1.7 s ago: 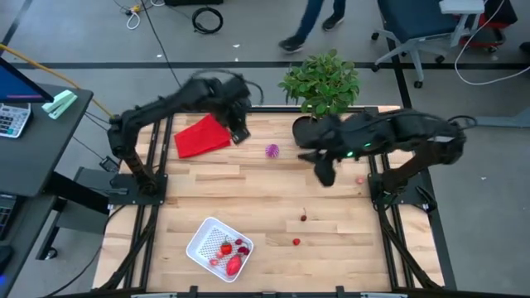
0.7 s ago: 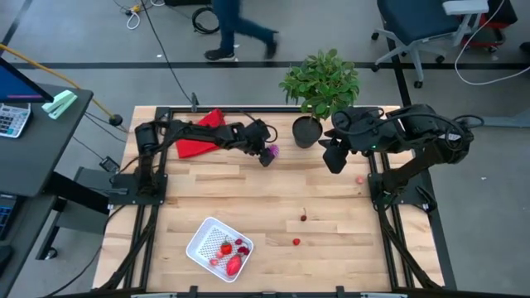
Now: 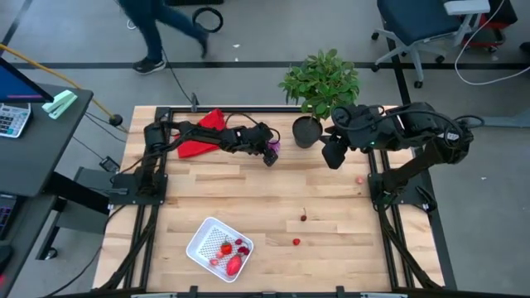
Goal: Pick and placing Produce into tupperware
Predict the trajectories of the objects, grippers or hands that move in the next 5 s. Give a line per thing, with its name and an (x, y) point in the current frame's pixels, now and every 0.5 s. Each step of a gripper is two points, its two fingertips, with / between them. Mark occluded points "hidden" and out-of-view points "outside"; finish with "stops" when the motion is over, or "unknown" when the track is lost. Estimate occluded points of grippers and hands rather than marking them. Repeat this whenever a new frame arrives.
robot's left gripper: (267, 143)/(275, 152) (273, 140)/(282, 148) (273, 144)/(281, 153) (273, 145)/(281, 153) (273, 145)/(281, 153) (279, 142)/(288, 150) (278, 142)/(287, 151) (277, 143)/(286, 152) (277, 142)/(286, 151) (277, 143)/(285, 151) (280, 149)/(288, 156)

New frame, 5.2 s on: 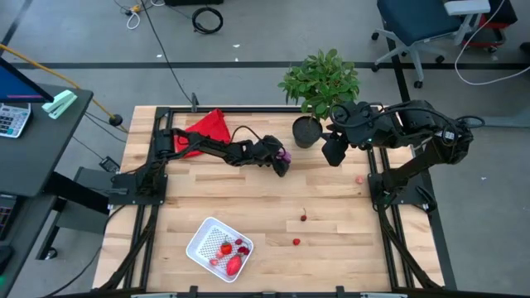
purple spiky fruit: (284, 157) (287, 175) (247, 201) hidden (215, 241) (219, 241) (225, 242) (231, 243) hidden hidden hidden
white plastic basket: (219, 249) (219, 249) (219, 249) (219, 249) (219, 249) (221, 251) (223, 254) (224, 256) (227, 254) (230, 250) (230, 249)
red strawberry: (226, 248) (226, 248) (226, 248) (226, 248) (226, 248) (227, 249) (228, 251) (230, 253) (231, 253) (232, 254) (232, 257)
robot's left gripper: (282, 154)/(290, 161) (286, 172)/(289, 180) (246, 199)/(248, 208) (215, 227)/(222, 238) (212, 238)/(223, 247) (213, 237)/(225, 245) (215, 237)/(227, 245) (228, 243)/(241, 248) (233, 240)/(245, 245) (231, 240)/(245, 248) (247, 244)/(260, 249)

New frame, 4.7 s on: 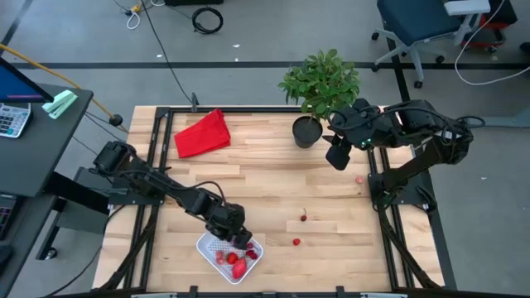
small pink fruit: (359, 180) (359, 180) (359, 180) hidden hidden hidden hidden hidden hidden (311, 165) (294, 188)
robot's left gripper: (232, 241)/(248, 249) (254, 230)/(266, 235) (272, 168)/(280, 182) (268, 168)/(275, 184) (269, 183)/(276, 198) (271, 177)/(280, 190) (271, 175)/(281, 188) (271, 175)/(280, 188) (271, 175)/(281, 188) (253, 180)/(265, 192) (217, 166)/(234, 177)
robot's right gripper: (323, 137)/(328, 128) (323, 144)/(327, 135) (328, 176)/(332, 168) (346, 193)/(350, 186) (354, 184)/(360, 175) (357, 182)/(361, 173) (360, 185)/(364, 175) (360, 185)/(362, 179) (348, 182)/(349, 179) (313, 166)/(314, 163) (280, 202)/(278, 198)

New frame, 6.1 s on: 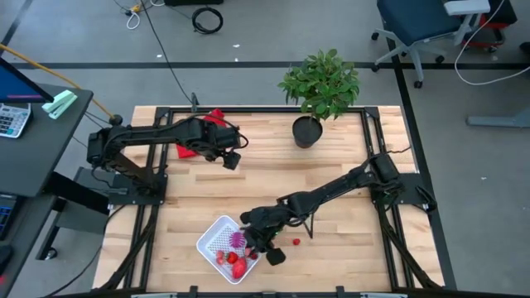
robot's left gripper: (211, 152)/(230, 161) (208, 148)/(226, 159) (209, 154)/(228, 161) (264, 165)/(281, 169) (278, 182)/(293, 188) (279, 176)/(295, 180) (292, 194)/(306, 197) (295, 198)/(309, 209) (306, 213)/(321, 226) (291, 212)/(306, 226) (292, 209)/(307, 221)
robot's right gripper: (248, 256)/(246, 252) (243, 252)/(238, 243) (269, 207)/(266, 197) (303, 177)/(302, 167) (322, 162)/(322, 152) (322, 160)/(322, 151) (322, 160)/(323, 152) (323, 160)/(322, 151) (340, 165)/(339, 157) (334, 163)/(333, 155) (330, 162)/(329, 154)

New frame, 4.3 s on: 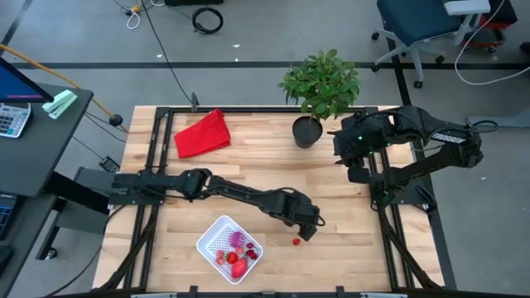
robot's left gripper: (291, 214)/(307, 228) (291, 209)/(307, 223) (292, 210)/(305, 219) (295, 212)/(308, 220) (295, 212)/(305, 218) (295, 213)/(301, 216) (296, 215)/(299, 216) (271, 220)/(274, 221) (236, 255)/(240, 255) (226, 256)/(232, 256) (240, 256)/(249, 255)

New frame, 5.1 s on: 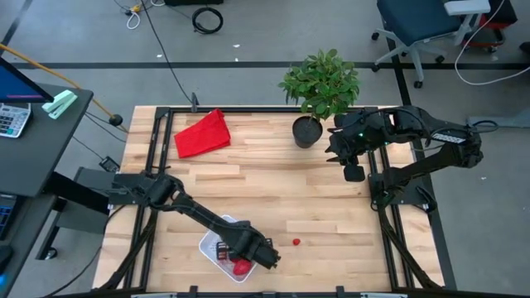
large red fruit: (242, 267) (253, 262) stops
red strawberry: (234, 257) (244, 252) stops
robot's left gripper: (240, 254)/(251, 253) (260, 240)/(273, 241) (270, 230)/(282, 232) (297, 228)/(306, 229) (304, 227)/(311, 229) (292, 224)/(299, 228) (271, 199)/(276, 205) (250, 163)/(253, 170) (239, 147)/(241, 154) stops
robot's right gripper: (326, 161)/(325, 153) (326, 161)/(325, 153) (326, 161)/(325, 153) (326, 161)/(325, 152) (325, 160)/(323, 152) (325, 166)/(323, 158) (326, 201)/(323, 190) (306, 239)/(301, 227) (292, 247)/(289, 235) (293, 247)/(291, 235) (296, 247)/(295, 236)

